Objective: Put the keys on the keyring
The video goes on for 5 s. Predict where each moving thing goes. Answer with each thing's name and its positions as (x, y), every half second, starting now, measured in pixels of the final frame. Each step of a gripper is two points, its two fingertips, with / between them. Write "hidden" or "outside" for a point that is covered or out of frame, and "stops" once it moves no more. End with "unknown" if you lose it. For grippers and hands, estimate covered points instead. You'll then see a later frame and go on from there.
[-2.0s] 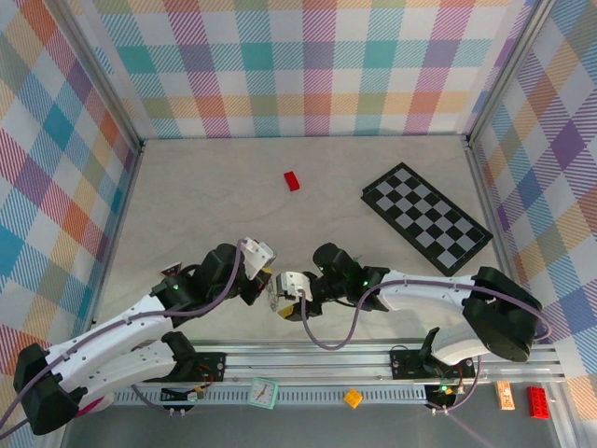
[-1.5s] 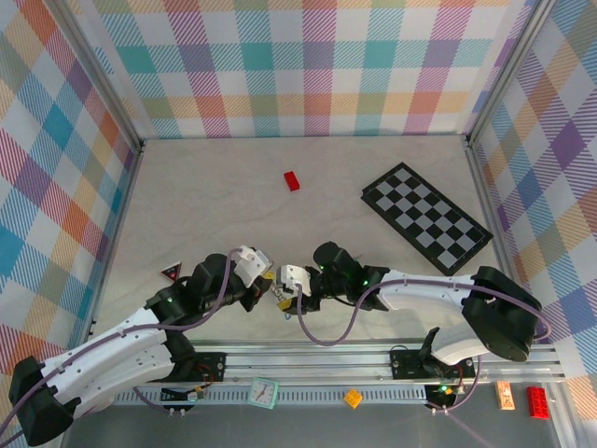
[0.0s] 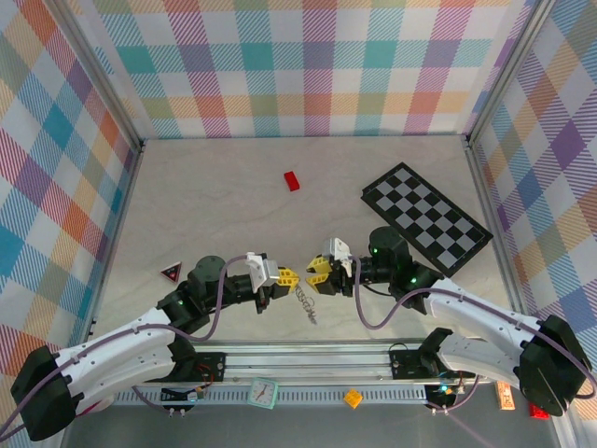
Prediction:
key with blue tag: (312, 319) (314, 317) (316, 315) (318, 314) (308, 320) (303, 325) (314, 323) (304, 320) (306, 323) (304, 329) (318, 314)
robot's left gripper: (298, 279)/(298, 279) (301, 278)/(301, 278) (303, 276)/(303, 276) (303, 279)/(303, 279) (297, 277)/(301, 288) (295, 282)/(298, 292) (300, 285)/(301, 289) (301, 287)/(301, 287) (303, 287)/(303, 287) (303, 285)/(303, 285) (297, 279)/(297, 279)
robot's right gripper: (307, 281)/(307, 271) (303, 284)/(303, 275) (301, 283)/(301, 277) (303, 283)/(303, 283) (307, 290)/(307, 290) (306, 287)/(306, 287) (304, 290)/(304, 289) (311, 293)/(312, 280) (307, 291)/(308, 281) (310, 287)/(311, 276) (352, 259)/(364, 255)

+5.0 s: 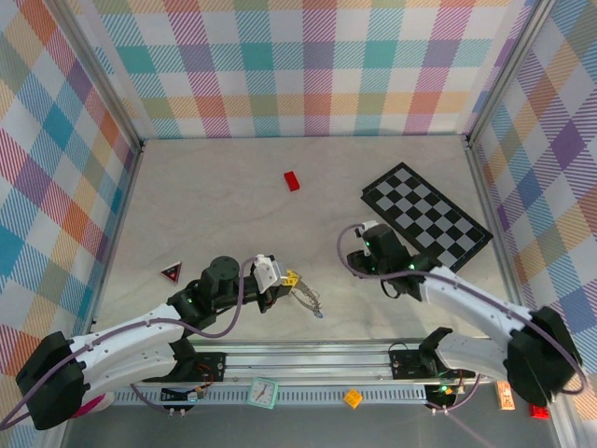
key with blue tag: (318, 314) (310, 315) stops
robot's right gripper: (351, 259)/(364, 255) (343, 256)/(354, 252) (349, 260)/(357, 256) (351, 260)/(355, 258) (353, 258)/(356, 256) (353, 258)/(357, 257) (353, 257)/(355, 256) (354, 259)/(356, 258) (354, 260)/(356, 258) (355, 259)/(355, 259) (345, 250)/(345, 250)

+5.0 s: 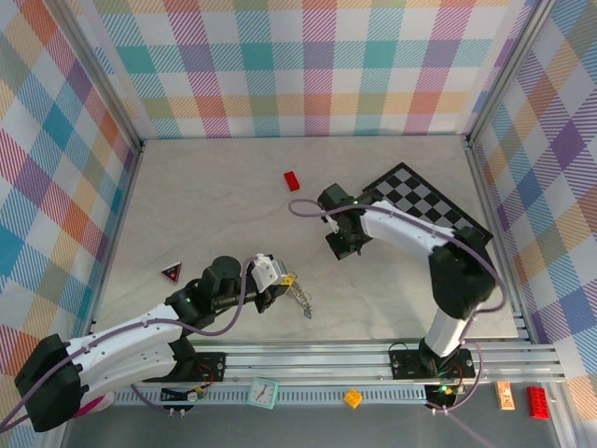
key with green tag: hidden (327, 259) (310, 277) (306, 273) hidden hidden hidden hidden hidden hidden hidden
robot's right gripper: (345, 249)/(345, 249) (327, 254)/(327, 254) (311, 274)/(311, 274) (306, 271)/(306, 271) stops

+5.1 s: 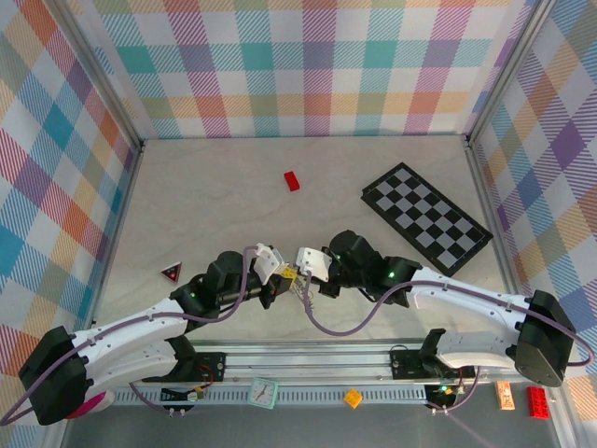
key with blue tag: (309, 312) (309, 312) (309, 312) (309, 312) (308, 312) (308, 312) (307, 313) (305, 314) (306, 312) (323, 306) (321, 315)
robot's left gripper: (296, 275)/(296, 275) (296, 275)/(296, 275) (296, 275)/(296, 275) (296, 275)/(296, 275) (296, 275)/(296, 275) (296, 275)/(296, 275) (296, 275)/(296, 275) (298, 275)/(298, 275) (301, 273)/(301, 273) (303, 279)/(303, 279) (304, 284)/(304, 284)
robot's right gripper: (303, 272)/(303, 272) (303, 275)/(303, 275) (305, 271)/(305, 271) (303, 272)/(303, 272) (302, 270)/(302, 270) (303, 273)/(303, 273) (302, 275)/(302, 275) (300, 281)/(301, 277) (311, 284)/(313, 272) (324, 270)/(329, 259) (315, 283)/(316, 275)

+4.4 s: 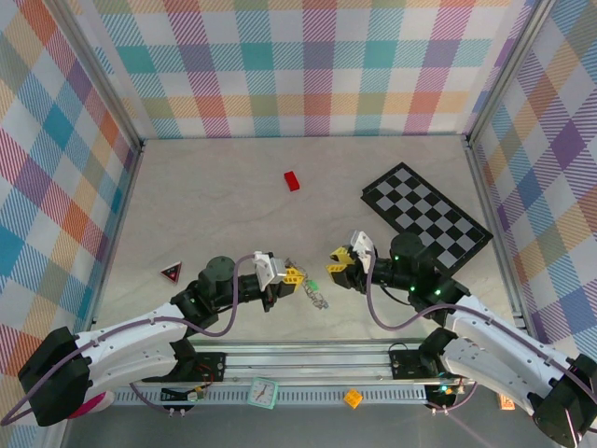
metal keyring holder with rings: (307, 283) (308, 289) (309, 295) (310, 298) (310, 299) (308, 298) (309, 296) (308, 297) (309, 300) stops
key with blue tag: (324, 304) (322, 313) (320, 321) (319, 326) (319, 328) (315, 330) (316, 328) (316, 328) (316, 330) (314, 331) (307, 334)
key with green tag: (312, 284) (312, 287) (312, 290) (312, 292) (312, 294) (313, 294) (314, 293) (314, 294) stops
robot's right gripper: (326, 268)/(330, 258) (316, 283)/(317, 273) (311, 284)/(312, 278) (311, 287)/(311, 282) (311, 289)/(311, 286) (309, 288)/(309, 287) (309, 283)/(309, 283) (311, 287)/(311, 283) stops

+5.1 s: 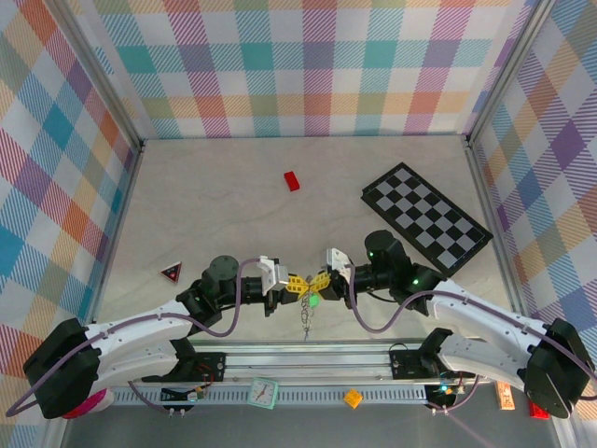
key with blue tag: (306, 334) (307, 333) (309, 333) (313, 329) (318, 325) (321, 320) (318, 322) (318, 323) (315, 326) (317, 329) (312, 333)
key with green tag: (312, 299) (313, 297) (314, 296) (312, 290) (313, 287) (314, 284) (313, 284) (312, 285) (313, 289) (314, 294) (312, 296)
robot's right gripper: (310, 289)/(310, 288) (310, 285)/(310, 284) (311, 286)/(311, 286) (313, 286)/(314, 275) (316, 286)/(318, 274) (314, 285)/(316, 277) (315, 282)/(315, 281) (311, 289)/(312, 284) (317, 283)/(318, 274) (312, 291)/(313, 283) (310, 290)/(311, 286)

